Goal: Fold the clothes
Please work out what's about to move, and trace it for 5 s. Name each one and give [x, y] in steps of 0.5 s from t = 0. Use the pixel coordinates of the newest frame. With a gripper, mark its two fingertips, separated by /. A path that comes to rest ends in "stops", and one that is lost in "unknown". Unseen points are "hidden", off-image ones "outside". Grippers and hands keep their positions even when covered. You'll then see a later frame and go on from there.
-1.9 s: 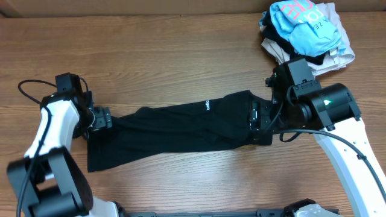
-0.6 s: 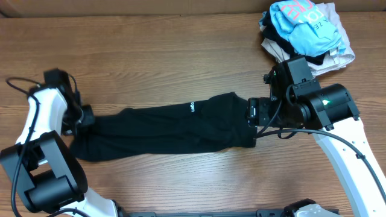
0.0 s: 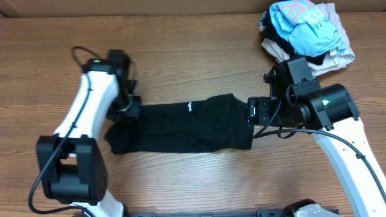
black shirt: [183, 127] [193, 125] [193, 125] [194, 125] [195, 125] [195, 125] [195, 125] stops
robot's left gripper: [131, 120]/[132, 120] [166, 109]/[174, 110] [156, 112]/[183, 119] [161, 128]/[169, 130] [187, 129]/[187, 129] [195, 131]/[219, 144] [171, 92]/[200, 100] [162, 78]/[192, 86] [157, 80]/[187, 89] stops
robot's right gripper: [247, 115]/[274, 115] [247, 114]/[274, 114] [244, 114]/[271, 114] [241, 117]/[267, 117] [239, 111]/[265, 113] [248, 102]/[273, 107] [241, 120]/[264, 125] [237, 130]/[254, 134] [236, 123]/[252, 129] [242, 121]/[259, 127] [243, 126]/[251, 129]

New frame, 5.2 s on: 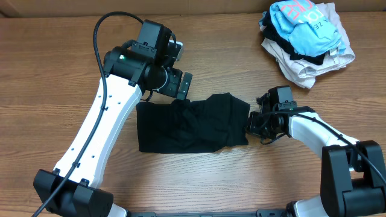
black shirt: [192, 125] [192, 125] [192, 125] [193, 125] [195, 125] [193, 125] [191, 125] [191, 125] [191, 125] [202, 126] [215, 125]
robot's left gripper: [156, 80]/[187, 88] [156, 80]/[187, 88] [155, 80]/[185, 88] [152, 81]/[183, 89] [151, 80]/[182, 89] [151, 80]/[182, 89] [150, 80]/[181, 88] [146, 77]/[178, 86] [144, 78]/[176, 87] stops
robot's right gripper: [244, 129]/[246, 130] [247, 128]/[247, 128] [231, 122]/[247, 125] [252, 127]/[252, 127] [245, 125]/[258, 129] [241, 123]/[244, 124] [249, 134]/[249, 134] [255, 118]/[269, 123] [228, 126]/[250, 130] [248, 130]/[250, 130] [270, 123]/[271, 123]

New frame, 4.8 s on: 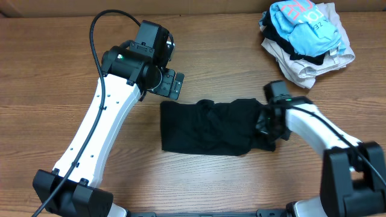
black shirt: [217, 127] [212, 122] [193, 125] [193, 125] [193, 125] [193, 125] [193, 125] [193, 125] [194, 123] [202, 116] [206, 114]
robot's left gripper: [144, 79]/[175, 87] [124, 69]/[157, 75] [77, 72]/[110, 67] [85, 75]/[116, 69] [87, 74]/[117, 69] stops
robot's right gripper: [268, 131]/[268, 132] [251, 102]/[251, 102] [176, 117]/[186, 114] [162, 131]/[189, 120] [188, 114]/[190, 114] [176, 131]/[176, 131] [167, 128]/[181, 125] [196, 139]/[214, 135] [208, 143]/[226, 140] [249, 112]/[273, 119] [225, 97]/[249, 113]

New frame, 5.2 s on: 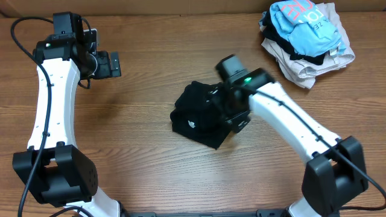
black shirt: [206, 114] [206, 114] [208, 114] [215, 111] [216, 105] [218, 96] [238, 57] [252, 27] hidden [292, 7] [295, 13]
robot's right gripper: [210, 104]/[231, 126] [187, 112]/[205, 136] [199, 127]/[214, 150] [228, 122]/[245, 143] [216, 117]/[230, 131] [221, 122]/[222, 122] [238, 74]/[239, 74] outside outside [314, 23]/[315, 24] [310, 39]/[327, 51]

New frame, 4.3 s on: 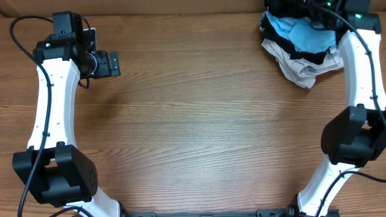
black shirt: [291, 5] [294, 11] [296, 17] [299, 23] [295, 28] [292, 32] stops
robot's right gripper: [312, 1]/[312, 2] [310, 37]/[323, 48] [324, 21]/[347, 36] outside [290, 39]/[317, 46] [291, 39]/[317, 47] [322, 13]/[355, 26] [353, 13]/outside [357, 35]/outside [335, 70]/[381, 72] [283, 114]/[316, 109]

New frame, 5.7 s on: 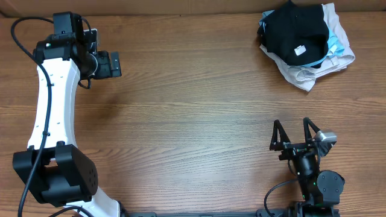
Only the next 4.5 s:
robot's left gripper: [89, 74]/[119, 69] [89, 74]/[119, 69] [89, 74]/[119, 69] [83, 57]/[121, 56] [91, 97]/[129, 98] [104, 123]/[137, 125] [101, 127]/[134, 127] stops

